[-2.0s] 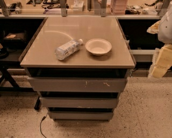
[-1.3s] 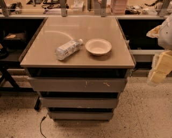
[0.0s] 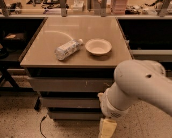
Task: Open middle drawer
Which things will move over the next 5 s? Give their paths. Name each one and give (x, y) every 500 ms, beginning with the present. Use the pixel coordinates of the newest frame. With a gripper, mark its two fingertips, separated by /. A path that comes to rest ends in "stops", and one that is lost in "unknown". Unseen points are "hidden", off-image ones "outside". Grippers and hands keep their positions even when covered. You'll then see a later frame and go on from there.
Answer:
robot gripper: (99, 95)/(103, 137) (95, 100)/(100, 137) (92, 105)/(96, 137) (88, 106)/(90, 137) (85, 108)/(84, 137) (85, 107)/(84, 137) (86, 103)/(82, 134) (88, 101)/(84, 129) (90, 99)/(85, 125) (91, 98)/(87, 122) (91, 99)/(87, 122)

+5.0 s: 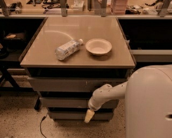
gray drawer: (79, 101) (79, 103) (79, 106) (79, 106) (79, 106) (79, 106) (79, 106) (79, 107) (79, 107) (79, 108) (79, 109)
robot gripper: (91, 99)/(87, 122) (92, 102)/(88, 127) (94, 106)/(91, 133) (97, 110)/(97, 137) (95, 108)/(95, 137) (91, 103)/(91, 134) (88, 101)/(88, 130) (88, 103)/(88, 132) (88, 106)/(88, 134) (89, 108)/(89, 136) (91, 111)/(93, 137)

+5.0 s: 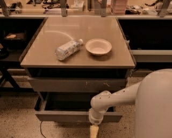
gray drawer: (79, 109) (79, 110) (78, 112) (78, 113) stops
robot gripper: (91, 111)/(93, 137) (92, 112)/(94, 137) (95, 118)/(100, 137) (95, 121)/(102, 137) (95, 121)/(102, 137) (95, 123)/(102, 137) (98, 127)/(108, 137) (99, 126)/(110, 137) (97, 121)/(106, 137) (94, 116)/(102, 137) (93, 119)/(100, 137)

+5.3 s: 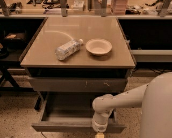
gray drawer: (78, 113) (78, 116) (78, 118) (78, 118) (78, 119) (78, 119) (78, 119) (78, 123) (78, 125) stops
robot gripper: (93, 120)/(99, 137) (95, 125)/(101, 137) (97, 129)/(106, 137) (99, 131)/(108, 137) (100, 132)/(110, 137) (98, 131)/(107, 137) (98, 133)/(107, 137) (100, 137)/(111, 137) (104, 137)/(115, 137) (106, 137)/(118, 137) (113, 137)/(124, 137)

